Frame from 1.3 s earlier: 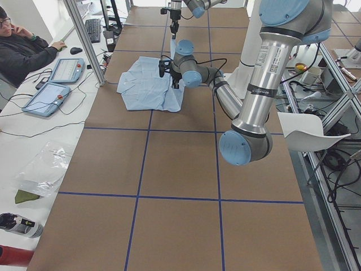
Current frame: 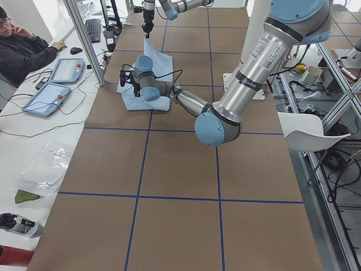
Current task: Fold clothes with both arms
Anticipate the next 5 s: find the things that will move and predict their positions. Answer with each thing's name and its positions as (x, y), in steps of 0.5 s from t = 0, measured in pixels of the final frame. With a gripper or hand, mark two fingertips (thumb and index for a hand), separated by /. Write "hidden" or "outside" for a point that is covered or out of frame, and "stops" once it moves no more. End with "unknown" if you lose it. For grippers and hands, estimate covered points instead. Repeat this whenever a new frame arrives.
robot's left gripper: (136, 93)/(136, 93) (126, 98)/(126, 98) (124, 100)/(124, 100) (124, 99)/(124, 99) (124, 102)/(124, 95) (125, 103)/(125, 90) (128, 100)/(128, 87) stops
robot's right gripper: (148, 39)/(148, 39) (144, 42)/(144, 42) (142, 45)/(142, 45) (142, 45)/(142, 45) (140, 46)/(142, 45) (141, 48)/(147, 44) (157, 54)/(161, 50) (163, 59)/(166, 54) (163, 60)/(167, 56) stops

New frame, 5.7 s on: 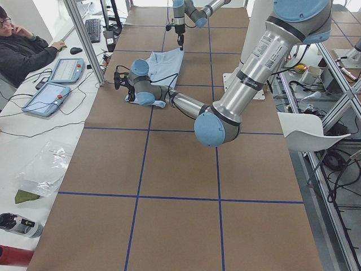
light blue shirt: (157, 77) (173, 73) (189, 70) (194, 69) stops
robot's left gripper: (130, 99)/(129, 87) (130, 99)/(130, 87) (130, 99)/(130, 86) (133, 97)/(133, 84) (154, 91)/(152, 78) (177, 89)/(174, 78) (180, 92)/(178, 82) (177, 92)/(175, 84) (176, 93)/(174, 86) (176, 91)/(175, 87) (172, 88)/(172, 87)
robot's right gripper: (182, 51)/(182, 51) (203, 48)/(203, 48) (226, 51)/(226, 51) (231, 52)/(230, 51) (208, 45)/(206, 44) (191, 37)/(191, 36) (189, 37)/(189, 35) stops

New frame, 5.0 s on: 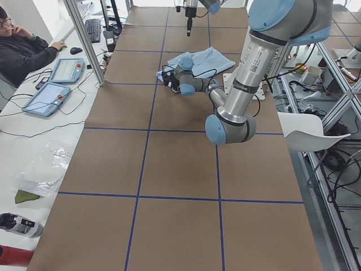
light blue shirt: (195, 69) (188, 73) (181, 77) (172, 80) (163, 83) (160, 85) stops
robot's left gripper: (172, 88)/(172, 87) (159, 92)/(159, 92) (143, 93)/(143, 93) (122, 94)/(122, 94) (118, 90)/(118, 90) (118, 92)/(117, 90) (122, 94)/(121, 82) (138, 96)/(137, 83) (157, 93)/(155, 79) (162, 92)/(160, 78) (166, 91)/(164, 78)
robot's right gripper: (188, 37)/(189, 36) (188, 37)/(188, 36) (187, 38)/(187, 36) (184, 39)/(185, 37) (182, 39)/(183, 37) (182, 40)/(183, 38) (181, 43)/(182, 41) (182, 54)/(182, 50) (184, 67)/(181, 60) (188, 77)/(184, 69) (189, 78)/(185, 70)

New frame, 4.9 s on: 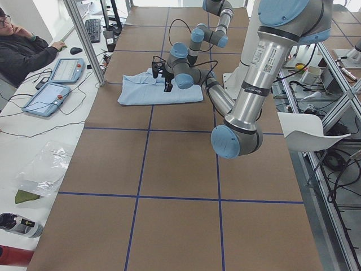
robot's left gripper: (165, 91)/(163, 78) (167, 90)/(164, 77) (168, 90)/(166, 77) (171, 90)/(168, 77) (173, 89)/(171, 76) stops
robot's right gripper: (189, 78)/(185, 70) (190, 79)/(186, 71) (189, 78)/(186, 70) (185, 72)/(181, 65) (183, 61)/(178, 53) (175, 65)/(171, 57) (173, 75)/(168, 66) (173, 77)/(168, 69) (173, 78)/(168, 70) (172, 77)/(167, 68) (167, 73)/(163, 64)

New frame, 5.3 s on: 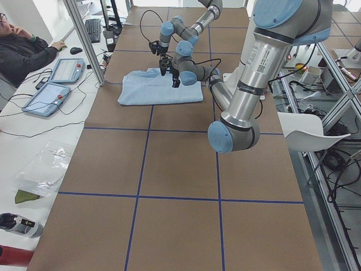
hand on the left: (12, 29)/(9, 24) (12, 29)/(9, 24) (12, 29)/(9, 24) (12, 29)/(10, 24) (13, 30)/(10, 25) (11, 25)/(8, 20) (8, 19)/(5, 14) (5, 12)/(2, 7) (7, 17)/(4, 11) (11, 24)/(9, 18) (14, 31)/(13, 26)
robot's left gripper: (173, 87)/(171, 74) (173, 86)/(171, 73) (176, 86)/(173, 73) (187, 87)/(184, 75) (197, 92)/(193, 81) (201, 101)/(197, 91) (203, 103)/(199, 94) (203, 102)/(201, 96) (202, 100)/(201, 97) (202, 98)/(202, 98) (202, 94)/(202, 94)
robot's right gripper: (163, 65)/(158, 56) (158, 58)/(153, 50) (160, 57)/(155, 50) (169, 56)/(165, 50) (177, 60)/(174, 54) (181, 61)/(178, 55) (182, 60)/(179, 55) (182, 60)/(179, 55) (182, 60)/(179, 54) (183, 60)/(181, 54) (187, 64)/(187, 58)

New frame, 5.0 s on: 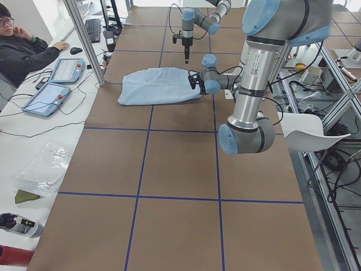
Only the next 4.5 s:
robot's right gripper: (187, 64)/(187, 58) (194, 71)/(197, 66) (199, 76)/(203, 70) (196, 77)/(202, 72) (195, 79)/(202, 73) (197, 79)/(203, 73) (198, 79)/(204, 74) stops

